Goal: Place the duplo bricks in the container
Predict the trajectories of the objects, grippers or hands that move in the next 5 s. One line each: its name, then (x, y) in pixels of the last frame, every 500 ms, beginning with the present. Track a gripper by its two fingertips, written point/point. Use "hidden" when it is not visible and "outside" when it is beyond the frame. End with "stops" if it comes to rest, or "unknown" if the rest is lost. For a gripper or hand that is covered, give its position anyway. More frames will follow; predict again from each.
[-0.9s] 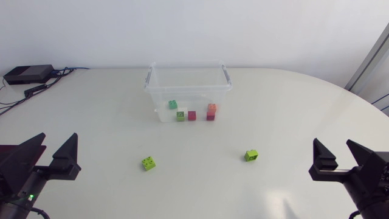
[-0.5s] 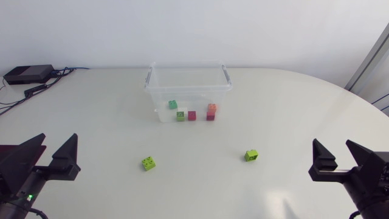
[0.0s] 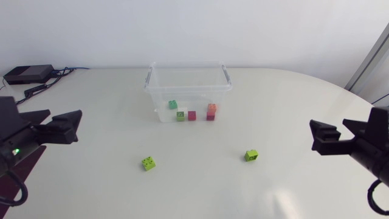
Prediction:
lime green duplo brick: (148, 163) (148, 163) (148, 163) (148, 163) (150, 163) (152, 154) (151, 133) (151, 101) (155, 71) (165, 78) (169, 106)
lime green duplo brick: (251, 156) (251, 156) (251, 156) (251, 156) (251, 156) (251, 156) (251, 156) (254, 150) (257, 137) (252, 109) (238, 74)
robot's left gripper: (53, 115)/(86, 116) (102, 132)/(126, 142) (128, 147)/(144, 164) (141, 158)/(151, 175) (148, 167)/(152, 176) (150, 155)/(153, 162) (149, 131)/(153, 138) (147, 111)/(153, 118) (153, 71)/(160, 76) (163, 68)/(171, 71) (145, 59)/(165, 65)
robot's right gripper: (306, 125)/(340, 125) (282, 130)/(311, 128) (260, 144)/(285, 139) (243, 152)/(265, 145) (239, 155)/(261, 147) (240, 156)/(261, 150) (242, 161)/(261, 155) (247, 159)/(256, 157) (251, 140)/(260, 138) (246, 113)/(255, 111) (235, 74)/(244, 73)

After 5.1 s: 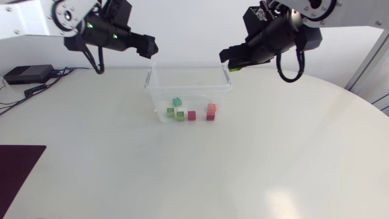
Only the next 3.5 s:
lime green duplo brick: (235, 66) (207, 57) (193, 90) (188, 103) stops
robot's left gripper: (138, 48)/(160, 55) (117, 76)/(142, 86) (87, 97)/(114, 106) (62, 105)/(92, 114) (44, 109)/(78, 115) (42, 115)/(78, 122) (42, 124)/(78, 130) (48, 134)/(83, 137)
robot's right gripper: (229, 70)/(238, 69) (199, 60)/(208, 58) (188, 77)/(207, 71) (226, 60)/(253, 53) (282, 74)/(317, 67) (311, 106)/(351, 100) (314, 126)/(353, 123) (305, 135)/(340, 134)

